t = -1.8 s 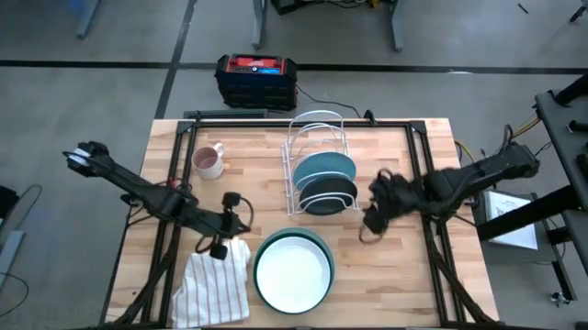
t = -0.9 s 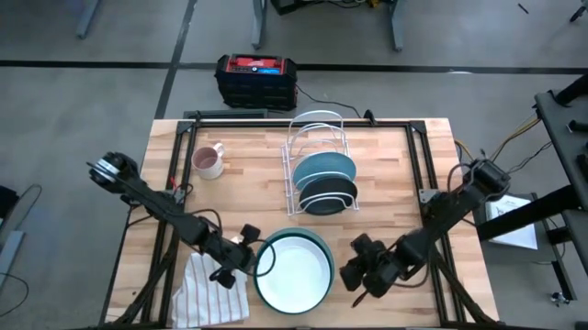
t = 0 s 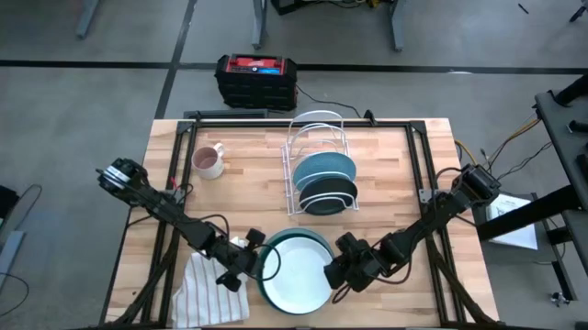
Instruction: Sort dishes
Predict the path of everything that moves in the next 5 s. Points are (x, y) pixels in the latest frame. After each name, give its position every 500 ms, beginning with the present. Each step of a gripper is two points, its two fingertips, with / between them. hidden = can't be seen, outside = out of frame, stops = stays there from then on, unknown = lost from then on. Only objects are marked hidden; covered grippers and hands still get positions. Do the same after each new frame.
white plate: (299, 275) (300, 275) (300, 274) (298, 272) (294, 273) (294, 270) (300, 270) (301, 266) (308, 231) (317, 190) (326, 148)
robot's left gripper: (263, 267)/(263, 267) (264, 267)/(264, 267) (265, 267)/(265, 267) (265, 267)/(265, 267) (267, 265)/(267, 265) (265, 264)/(265, 264) (261, 262)/(261, 262) (257, 258)/(257, 258) (251, 253)/(251, 253) (240, 238)/(240, 238) (237, 222)/(237, 222)
robot's right gripper: (325, 267)/(333, 261) (327, 268)/(336, 261) (323, 264)/(332, 258) (318, 259)/(325, 253) (311, 258)/(315, 255) (314, 249)/(315, 249) (315, 243)/(315, 242) (316, 241)/(316, 241) (320, 228)/(320, 228) (351, 160)/(351, 160) (357, 126)/(357, 126)

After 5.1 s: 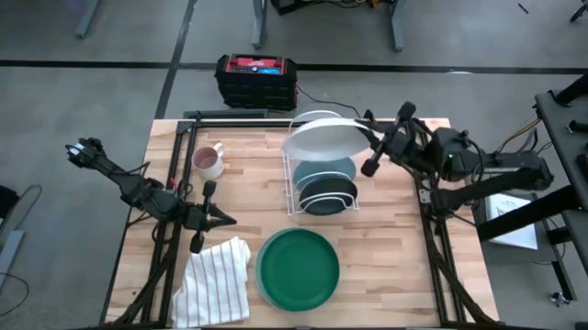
white plate: (328, 139) (324, 138) (321, 137) (317, 136) (315, 143) (315, 149) (316, 154) stops
robot's right gripper: (356, 121)/(356, 121) (342, 113)/(342, 113) (332, 113)/(332, 113) (322, 124)/(322, 124) (317, 131)/(317, 131) (319, 134)/(319, 134) (319, 135)/(319, 135) (316, 138)/(316, 138) (317, 137)/(317, 136) (319, 137)/(319, 134) (323, 132)/(324, 128)

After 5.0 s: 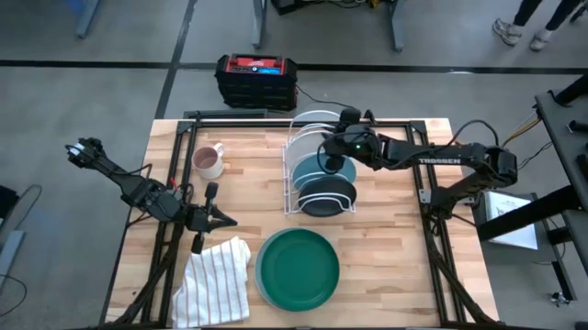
robot's left gripper: (237, 224)/(237, 224) (246, 209)/(246, 209) (256, 207)/(256, 207) (258, 208)/(258, 208) (258, 208)/(258, 208) (258, 209)/(258, 209) (258, 209)/(258, 209) (258, 212)/(258, 212) (246, 254)/(246, 254) (252, 262)/(252, 262) (255, 264)/(255, 264)
robot's right gripper: (323, 132)/(324, 128) (333, 131)/(335, 128) (351, 155)/(351, 155) (346, 161)/(346, 161) (356, 169)/(356, 169) (358, 183)/(358, 183) (349, 187)/(349, 187) (350, 188)/(350, 188) (346, 222)/(346, 222) (347, 258)/(350, 255) (339, 262)/(348, 255)

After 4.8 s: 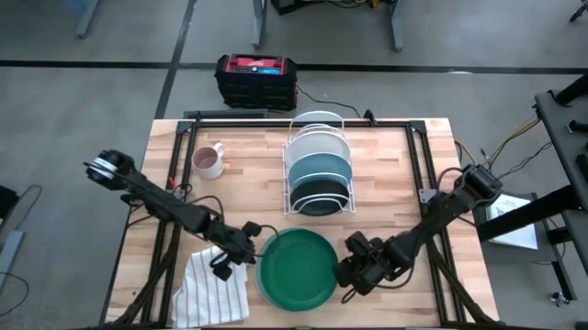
dark green plate: (300, 270) (299, 270) (298, 270) (296, 270) (298, 273) (300, 264) (313, 214) (341, 141) (334, 103) (327, 82) (320, 92)
robot's left gripper: (254, 263)/(254, 263) (256, 264)/(256, 264) (255, 264)/(255, 264) (255, 264)/(255, 264) (253, 262)/(253, 262) (252, 259)/(252, 259) (247, 254)/(247, 254) (246, 249)/(246, 249) (245, 230)/(245, 230) (241, 217)/(241, 217) (241, 217)/(241, 217)
robot's right gripper: (342, 264)/(350, 259) (332, 258)/(342, 251) (327, 261)/(336, 255) (329, 256)/(332, 254) (330, 253)/(330, 253) (329, 240)/(329, 240) (341, 197)/(341, 197) (382, 135)/(382, 135) (379, 87)/(379, 87) (371, 59)/(372, 58) (343, 70)/(343, 70)

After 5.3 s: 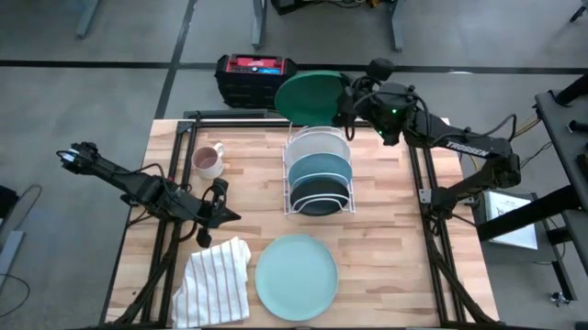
dark green plate: (316, 98) (314, 108) (312, 119) (311, 126) (311, 128) (311, 131) (311, 132) (311, 134) stops
robot's right gripper: (342, 74)/(342, 74) (336, 84)/(336, 84) (328, 95)/(328, 95) (316, 107)/(316, 107) (315, 109)/(315, 109) (315, 111)/(316, 108) (315, 111)/(316, 106) (315, 114)/(318, 106) (316, 117)/(322, 106) (323, 121)/(333, 110) (329, 166)/(338, 155)

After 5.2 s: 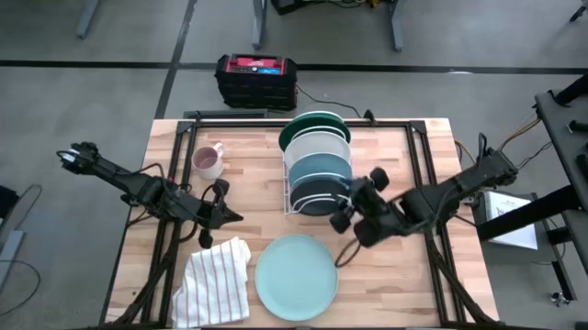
pale mint plate: (297, 277) (297, 277) (297, 277) (297, 277) (297, 277) (295, 278) (292, 281) (295, 280) (299, 279) (305, 262) (323, 182)
robot's left gripper: (242, 218)/(242, 218) (249, 230)/(249, 230) (250, 250)/(250, 250) (253, 261)/(253, 261) (256, 261)/(256, 261) (258, 262)/(258, 262) (263, 266)/(263, 266) (263, 264)/(263, 264) (260, 266)/(260, 266) (252, 262)/(252, 262) (241, 247)/(241, 247)
robot's right gripper: (331, 182)/(341, 171) (338, 224)/(346, 214) (347, 250)/(355, 243) (342, 258)/(349, 252) (333, 267)/(343, 260) (323, 270)/(332, 263) (315, 272)/(325, 266) (311, 264)/(316, 261) (314, 260)/(314, 260) (323, 251)/(323, 251) (344, 195)/(344, 195)

